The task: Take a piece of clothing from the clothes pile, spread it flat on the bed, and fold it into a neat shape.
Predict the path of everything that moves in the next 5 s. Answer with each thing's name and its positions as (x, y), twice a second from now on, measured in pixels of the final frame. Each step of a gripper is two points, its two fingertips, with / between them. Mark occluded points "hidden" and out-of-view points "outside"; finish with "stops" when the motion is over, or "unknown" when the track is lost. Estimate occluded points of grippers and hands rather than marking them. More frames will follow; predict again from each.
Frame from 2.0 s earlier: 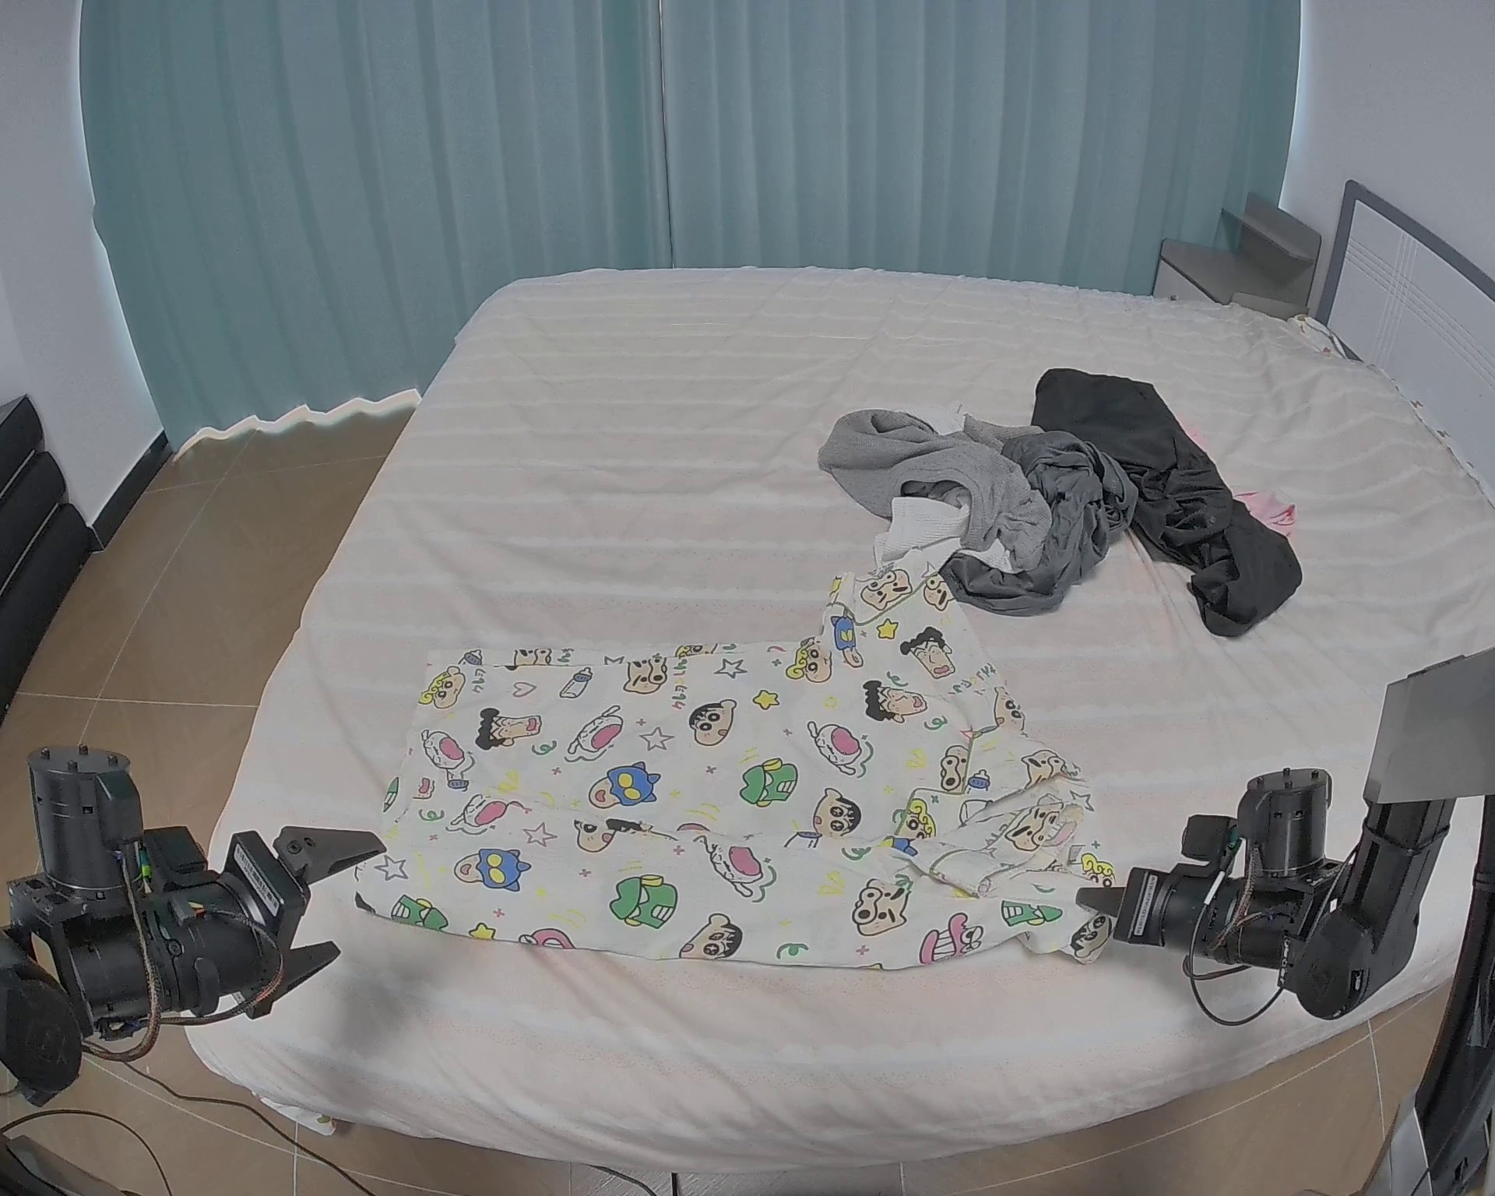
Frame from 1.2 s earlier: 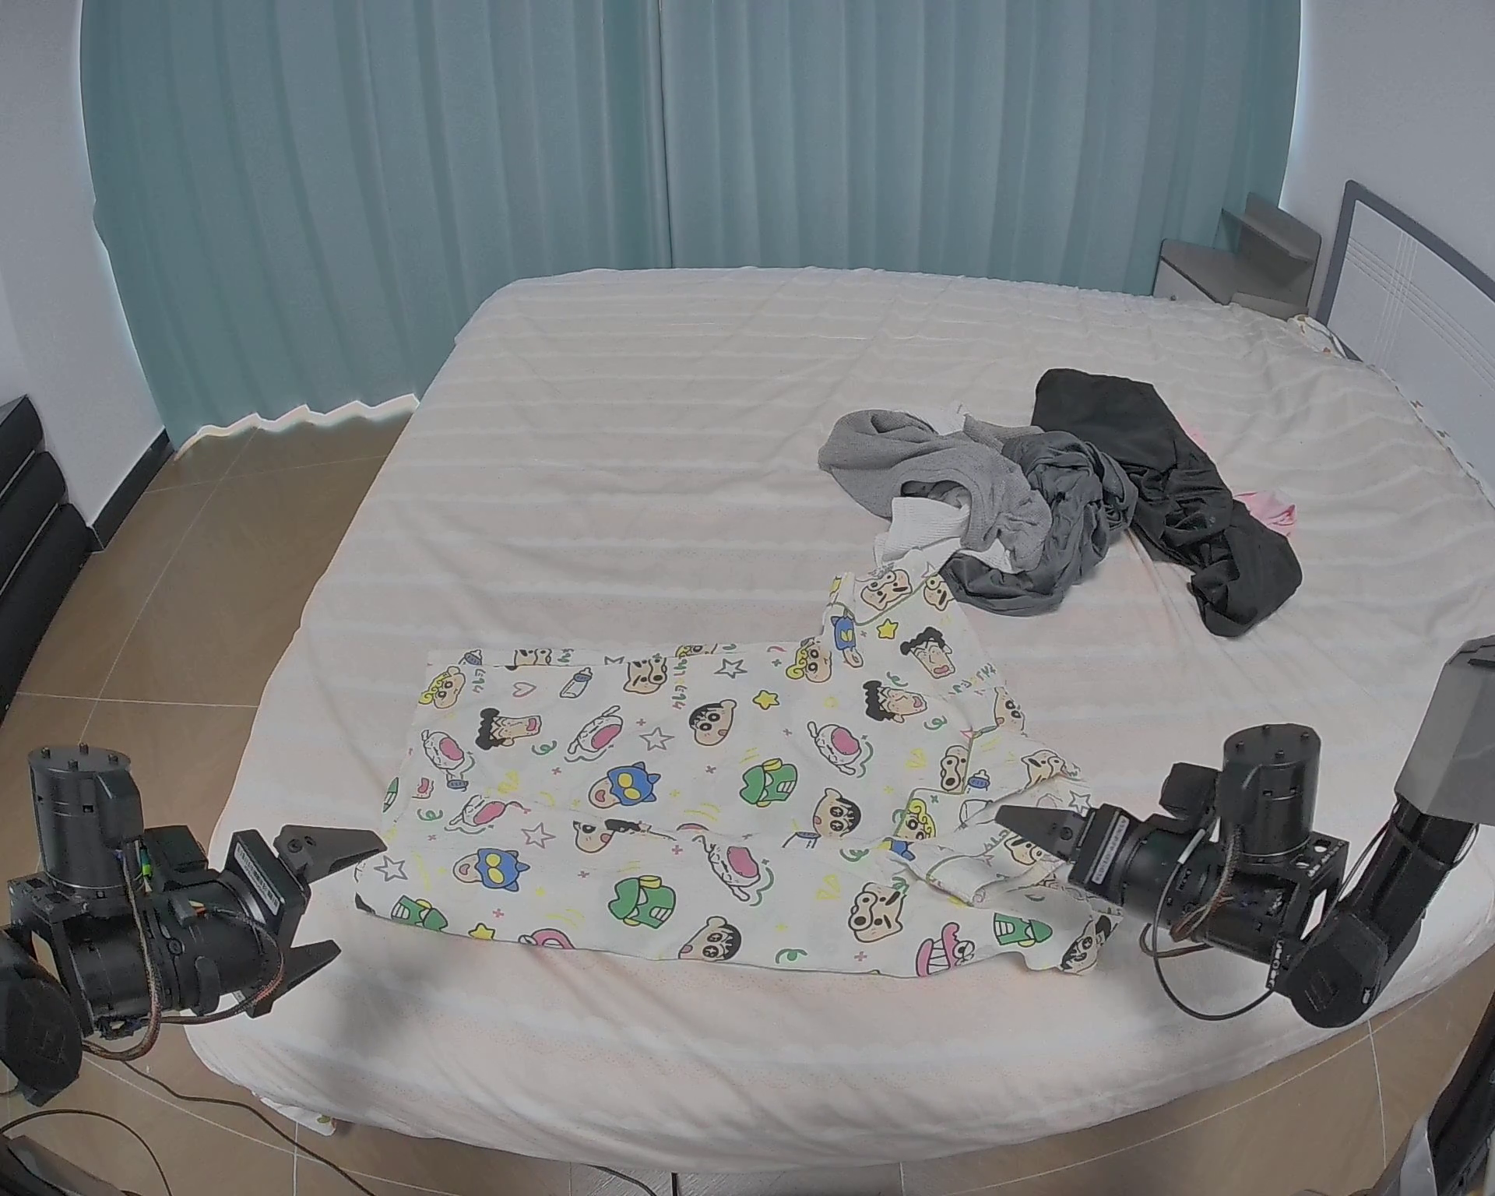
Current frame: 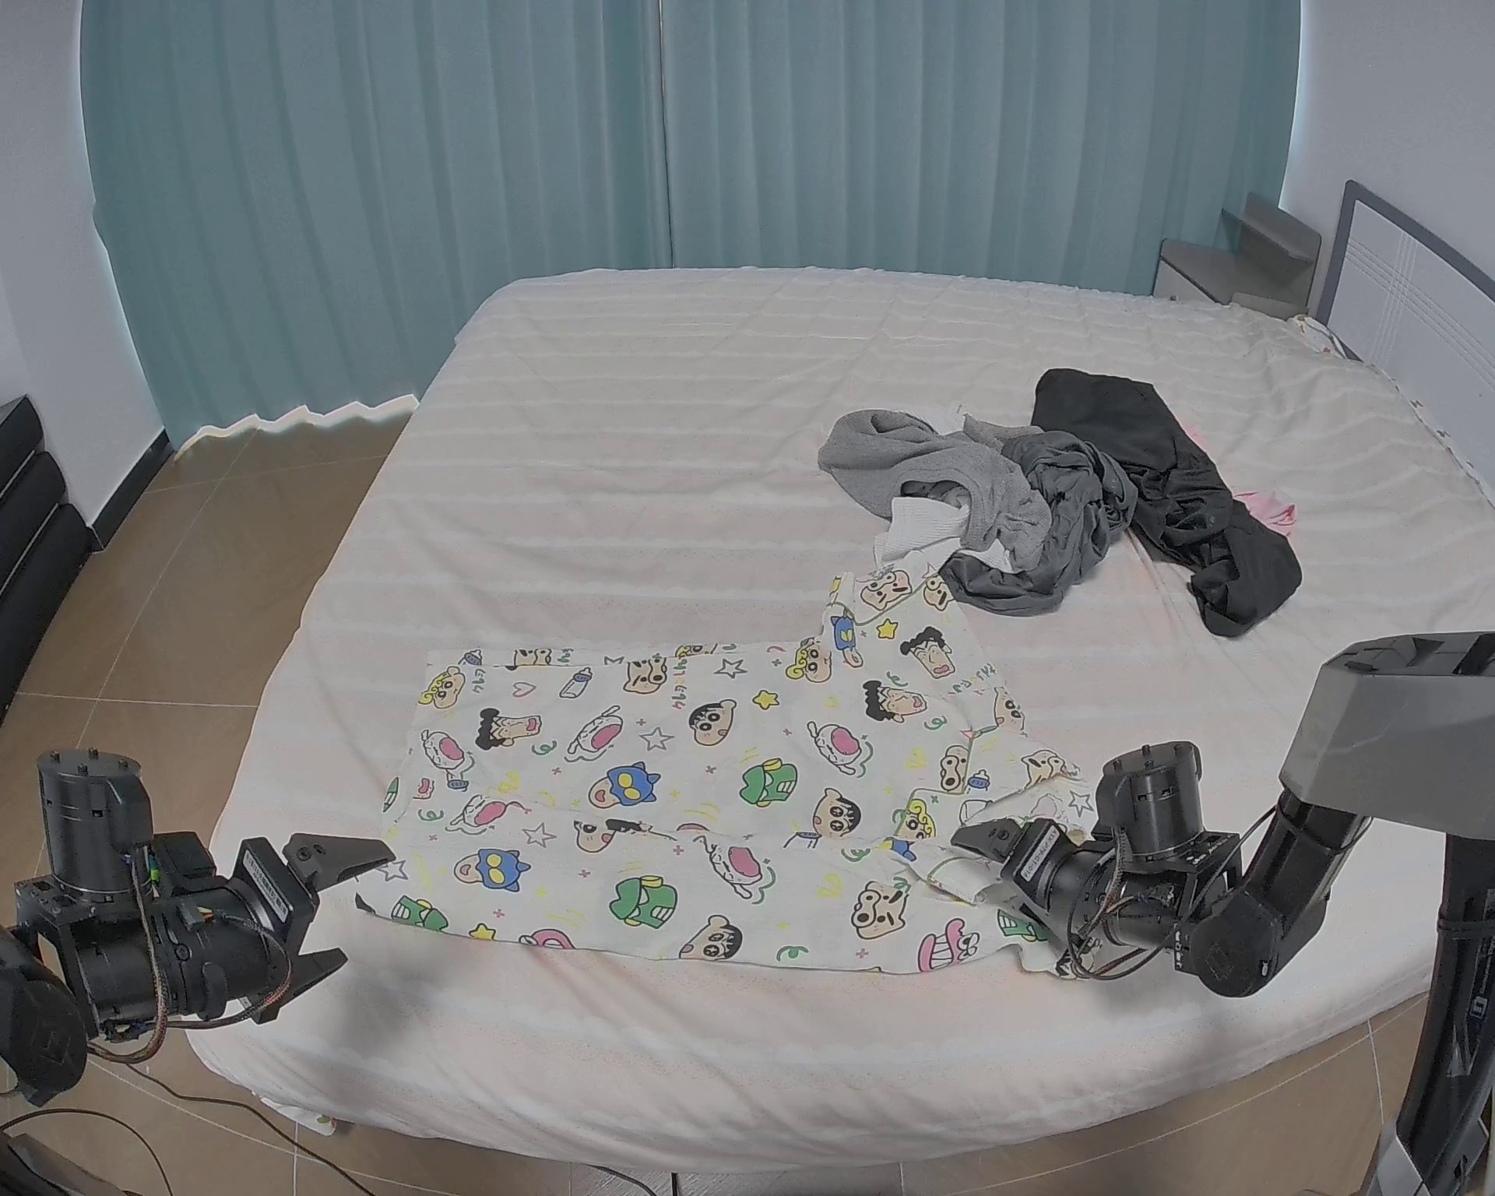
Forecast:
robot's right gripper: (959, 839)/(1024, 906) (978, 847)/(995, 866) (995, 828)/(998, 831) (981, 828)/(985, 832) (988, 913)/(993, 916) (935, 919)/(1023, 975) (845, 843)/(943, 901) (748, 851)/(858, 893) (728, 850)/(836, 890) (741, 794)/(842, 840) (773, 778)/(877, 828)

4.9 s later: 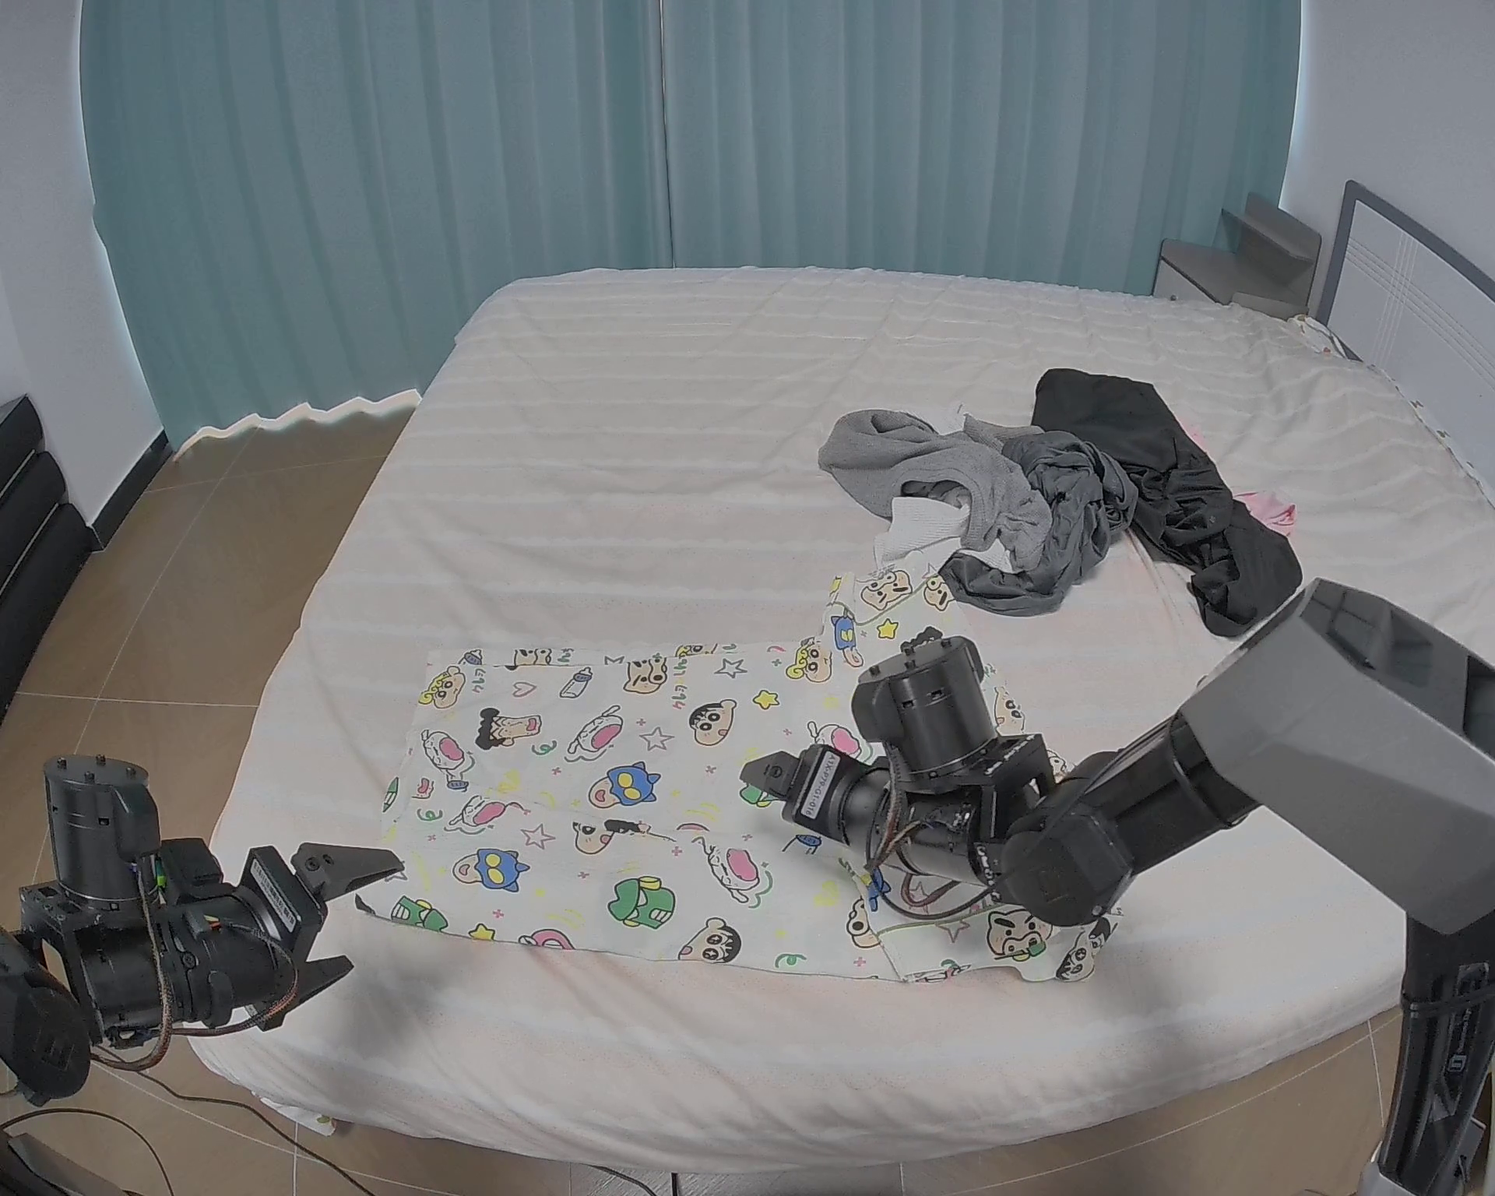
cartoon print pajama shirt: (745, 799) (745, 799) (745, 799) (745, 799) (745, 799) (745, 799) (745, 800) (745, 801) (745, 810) (746, 852) (747, 895)
robot's left gripper: (349, 961)/(396, 865) (350, 962)/(397, 866) (357, 971)/(407, 878) (357, 972)/(407, 879) (357, 972)/(407, 879) (358, 972)/(407, 879) (357, 972)/(407, 878) (323, 897)/(404, 854) (324, 866)/(394, 818) (321, 852)/(394, 809) (303, 844)/(387, 854)
robot's right gripper: (752, 772)/(855, 822) (923, 842)/(1020, 882) (1028, 885)/(1110, 910) (995, 888)/(1075, 905) (1018, 900)/(1029, 902) (1029, 922)/(1033, 923) (992, 948)/(1069, 966) (1034, 905)/(1113, 939) (1091, 891)/(1159, 933) (1089, 894)/(1156, 936) (1082, 902)/(1148, 942)

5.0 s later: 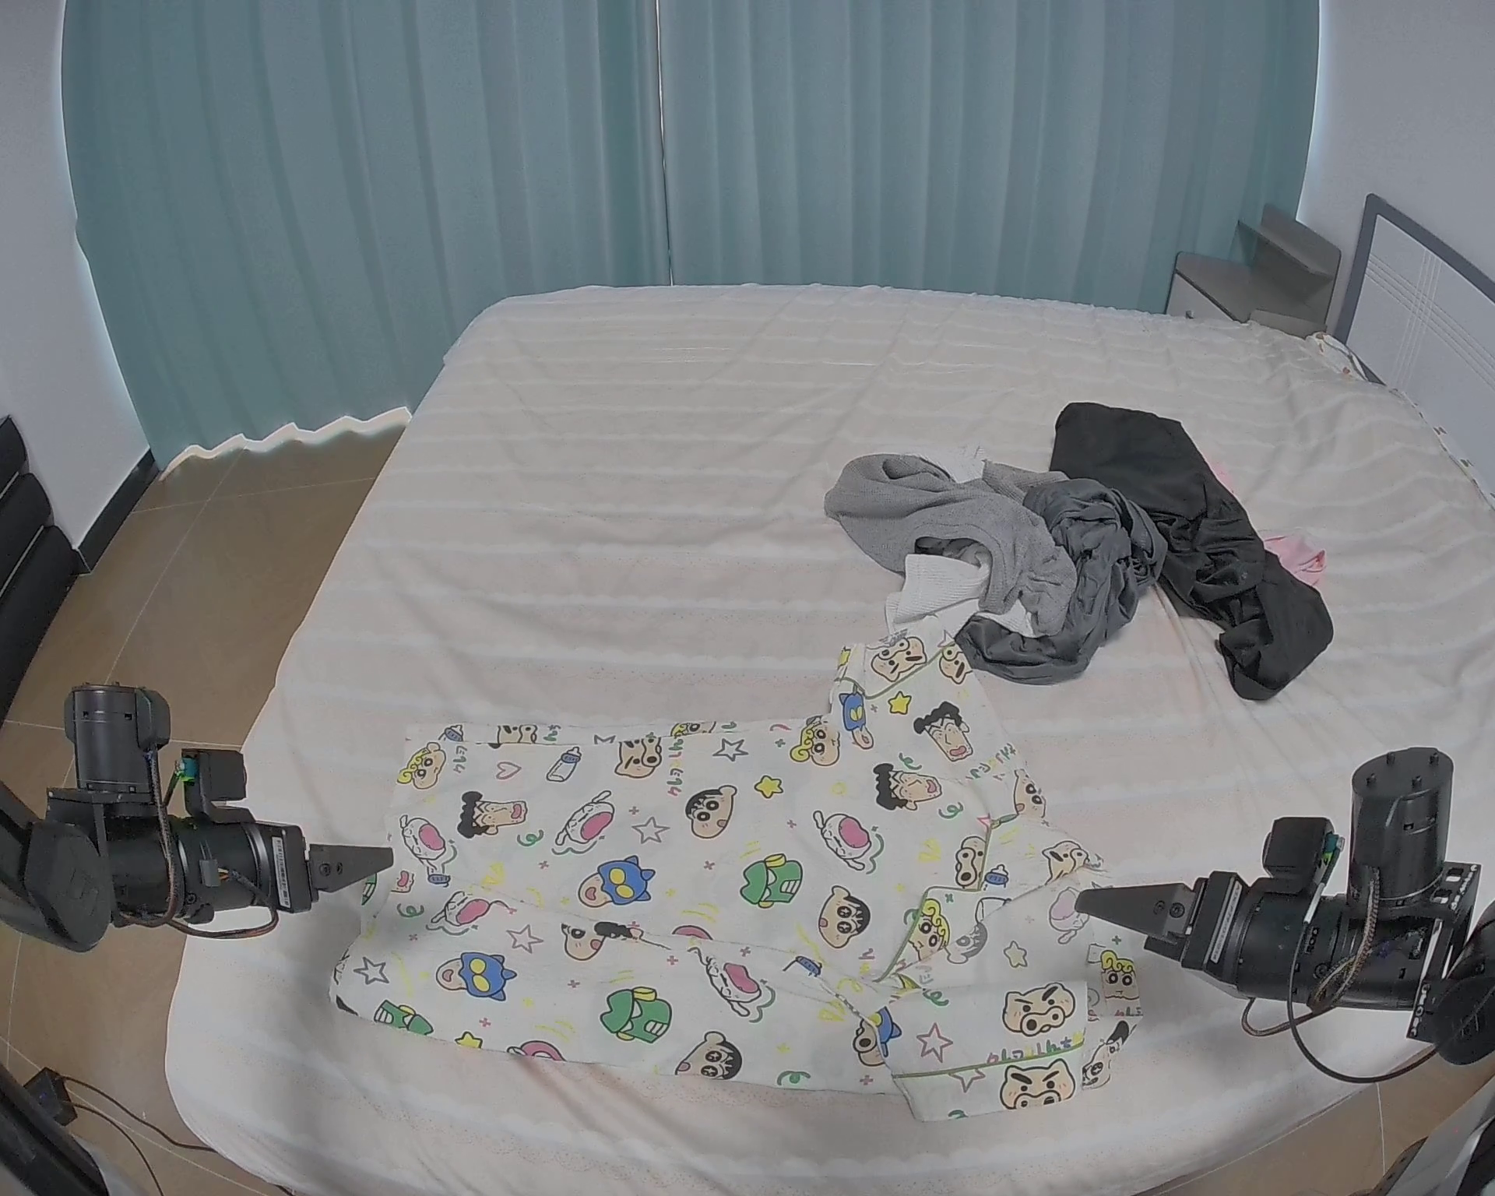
cartoon print pajama shirt: (747, 895) (747, 895) (747, 895) (747, 895) (747, 895) (747, 897) (746, 898) (745, 899) (745, 899) (746, 912) (747, 938)
robot's left gripper: (303, 844)/(387, 854) (328, 859)/(398, 879) (358, 889)/(426, 908) (374, 911)/(441, 931) (376, 931)/(444, 950) (395, 942)/(399, 943) (379, 974)/(382, 975) (376, 982)/(379, 983) (349, 978)/(399, 988) (298, 926)/(368, 933) (289, 897)/(359, 906)
robot's right gripper: (1082, 902)/(1148, 942) (1065, 925)/(1135, 960) (1054, 942)/(1125, 974) (1052, 944)/(1124, 976) (1046, 948)/(1119, 979) stops

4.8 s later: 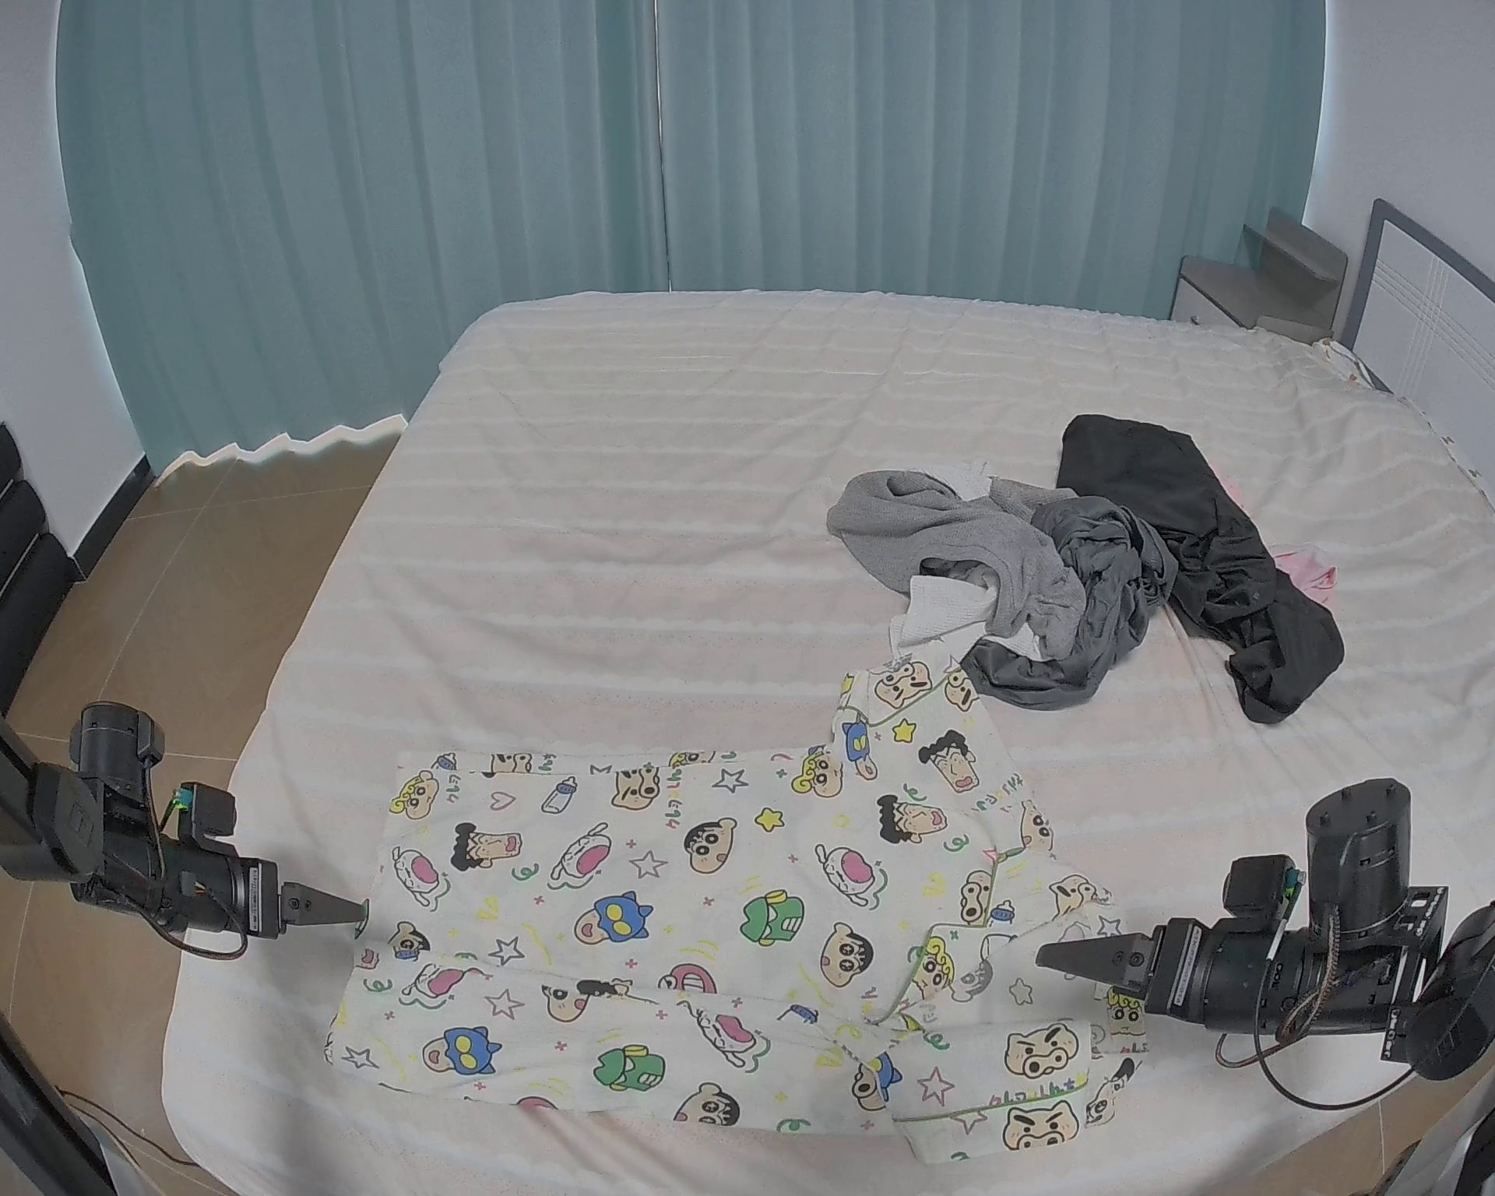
robot's left gripper: (290, 906)/(360, 914) (289, 854)/(359, 858) (341, 797)/(414, 791) (381, 804)/(452, 801) (414, 820)/(453, 818) (419, 811)/(422, 811) (407, 793)/(410, 793) (412, 791)/(416, 791) (417, 791)/(421, 791) (408, 780)/(411, 780) (405, 780)/(409, 780)
robot's right gripper: (1043, 955)/(1117, 985) (1044, 956)/(1117, 985) (1045, 957)/(1119, 986) (1045, 953)/(1118, 983) (1038, 886)/(1111, 926) (1007, 765)/(1085, 810) (957, 749)/(1036, 781) (918, 733)/(992, 763) (951, 755)/(954, 757) (975, 724)/(978, 726) (948, 733)/(992, 755)

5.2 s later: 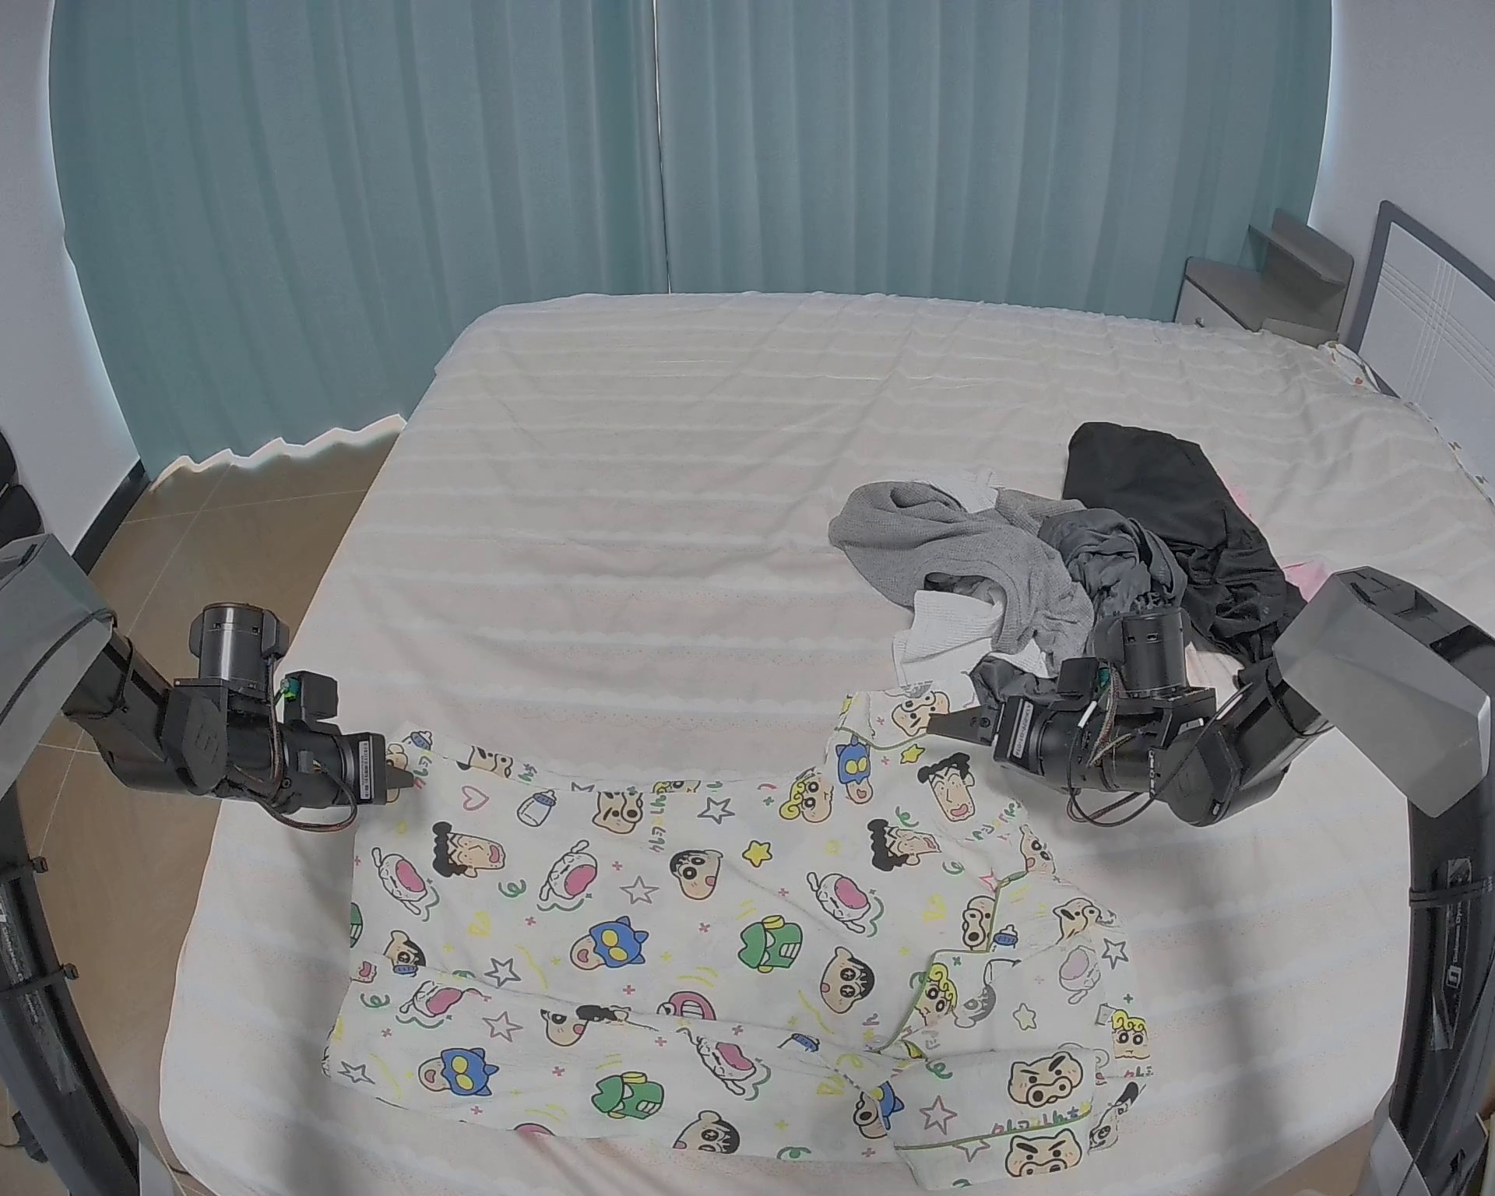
cartoon print pajama shirt: (743, 953) (743, 953) (743, 953) (740, 958) (737, 973) (738, 1004) (745, 1028) stops
robot's left gripper: (406, 781)/(409, 780) (406, 781)/(409, 780) (402, 779)/(405, 779) (392, 775)/(396, 775) (373, 789)/(377, 789) (366, 846)/(369, 846) (372, 918)/(376, 918) (362, 949)/(365, 949) (363, 987)/(392, 995) (319, 967)/(384, 974) (284, 936)/(320, 895)
robot's right gripper: (932, 727)/(999, 760) (908, 761)/(944, 778) (943, 753)/(946, 755) (962, 778)/(964, 779) (981, 803)/(983, 805) (997, 870)/(999, 870) (1014, 942)/(1016, 942) (1026, 1006)/(1028, 1005) (1027, 1029)/(1029, 1028) (1019, 1025)/(1069, 1005) (1080, 934)/(1125, 927)

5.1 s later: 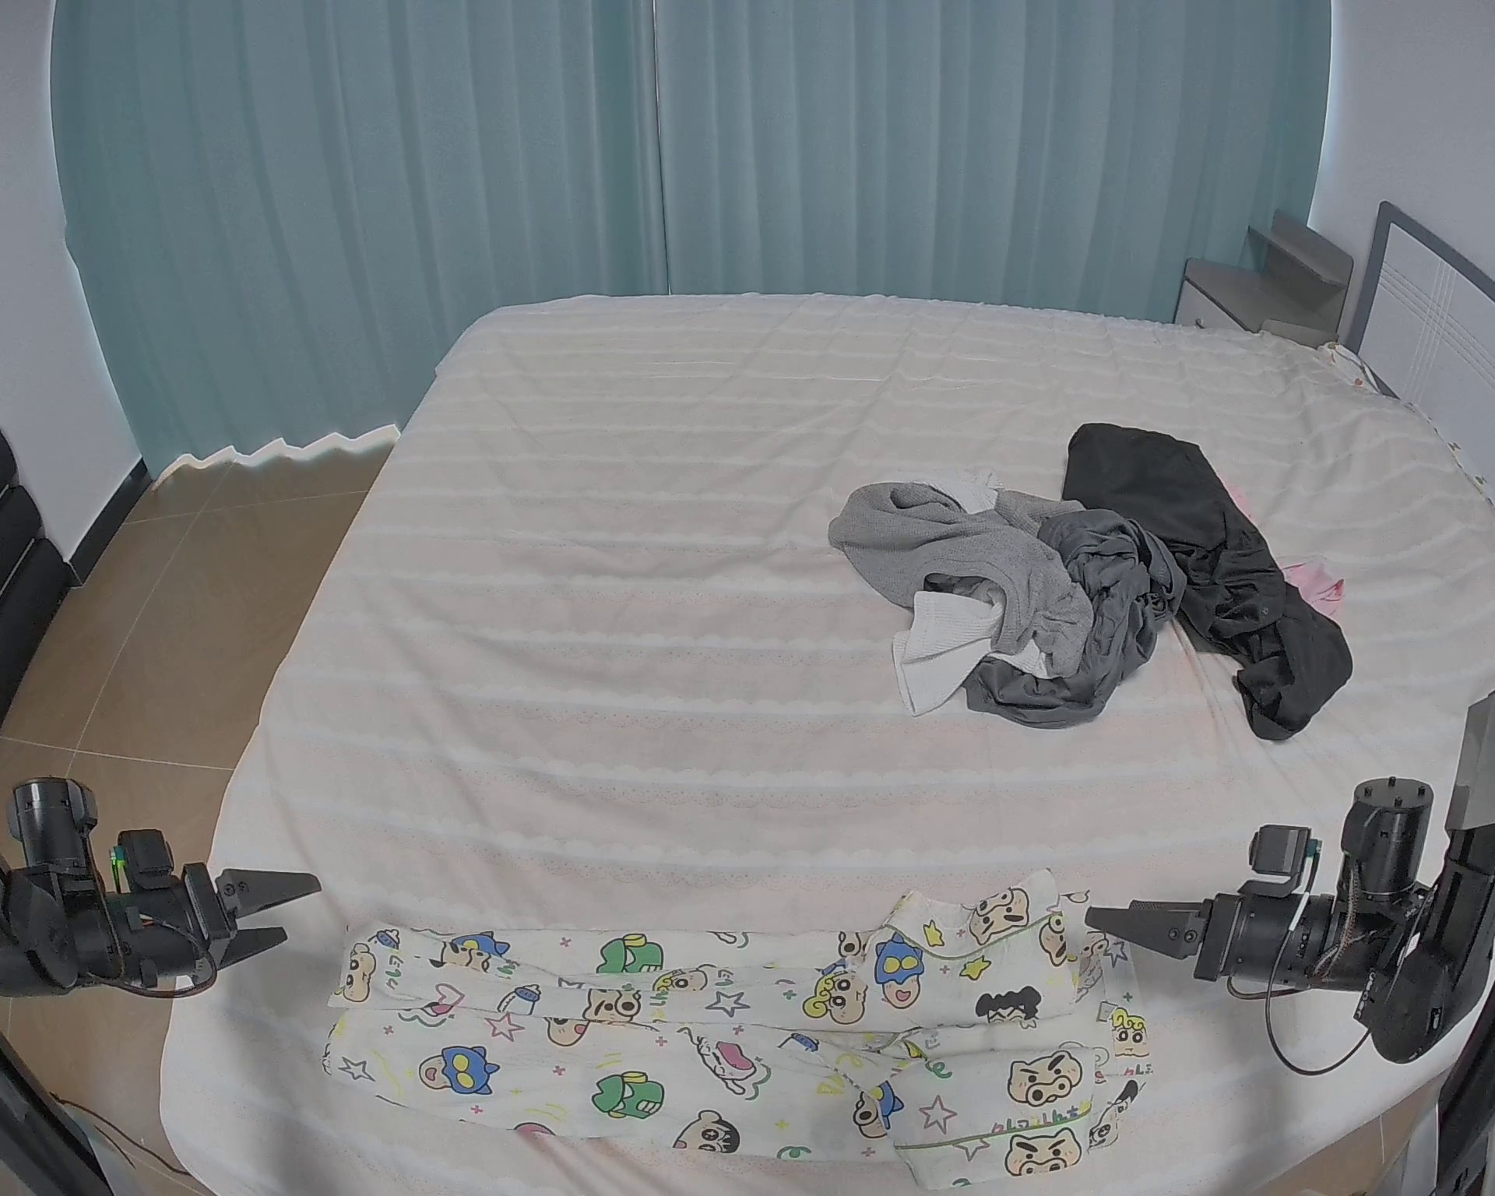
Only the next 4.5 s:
robot's right gripper: (1089, 918)/(1131, 912) (983, 900)/(1034, 893) (924, 948)/(996, 954) (952, 1000)/(1026, 1006) (943, 971)/(1015, 968) (932, 918)/(1007, 927) (965, 927)/(1040, 939) (899, 900)/(980, 906) (838, 925)/(923, 927) (928, 919)/(1007, 925)

